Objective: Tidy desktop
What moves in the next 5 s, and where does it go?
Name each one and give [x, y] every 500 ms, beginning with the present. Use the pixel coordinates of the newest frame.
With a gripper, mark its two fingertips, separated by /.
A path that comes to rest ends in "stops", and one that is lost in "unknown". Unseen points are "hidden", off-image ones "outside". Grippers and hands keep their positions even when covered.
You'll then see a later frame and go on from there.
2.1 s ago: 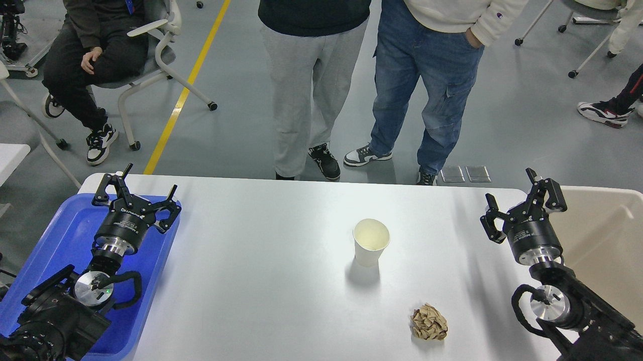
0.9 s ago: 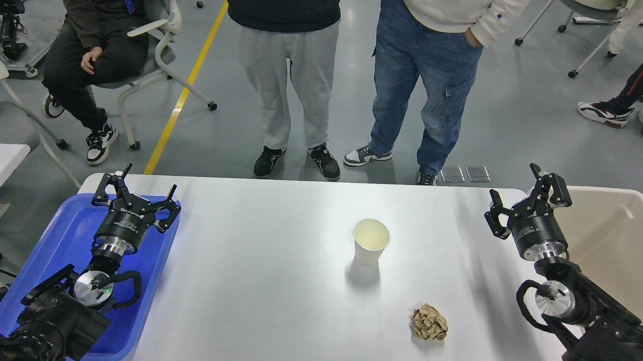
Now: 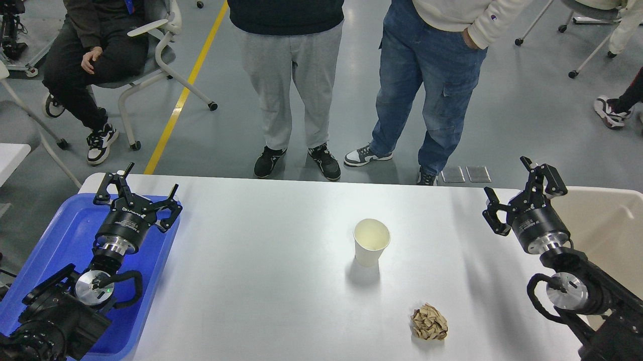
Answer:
white paper cup: [371, 242] [371, 242] [371, 242] [371, 242] [371, 242] [371, 242] [370, 242] [370, 241] [370, 233] [379, 198] [385, 164]
robot's right gripper: [531, 155]/[497, 182] [495, 139]/[477, 172] [429, 145]/[438, 171] [392, 175]/[421, 183] [359, 209]/[390, 199] [351, 223]/[381, 211] [361, 221]/[366, 219] [367, 222]/[367, 222] [368, 217]/[368, 217] [377, 180]/[377, 180] [379, 140]/[379, 140]

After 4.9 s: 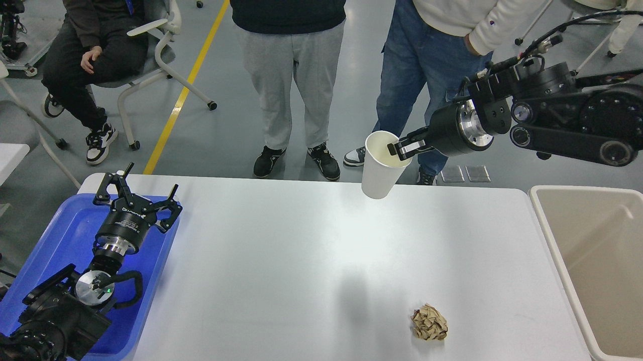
white paper cup: [384, 164] [393, 162] [433, 143] [533, 139] [605, 149] [633, 195] [636, 245] [635, 265] [615, 280] hidden hidden
robot's right gripper: [379, 141]/[379, 141] [387, 138]/[387, 138] [443, 118]/[443, 118] [556, 116]/[556, 116] [633, 149]/[633, 149] outside outside outside outside outside [622, 183]/[590, 213]

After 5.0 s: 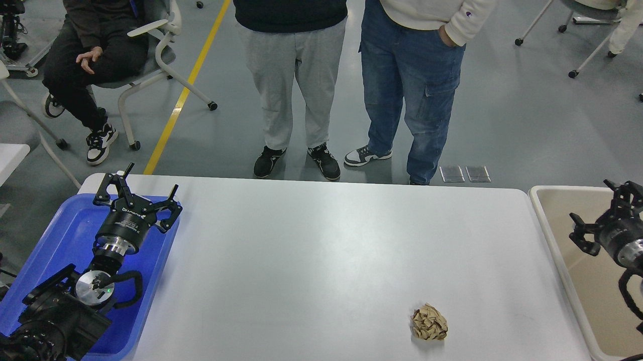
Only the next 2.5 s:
robot's right gripper: [624, 184]/[592, 214] [525, 152]/[493, 178] [558, 110]/[524, 140] [540, 107]/[508, 139] [457, 119]/[429, 149] [501, 149]/[475, 175]

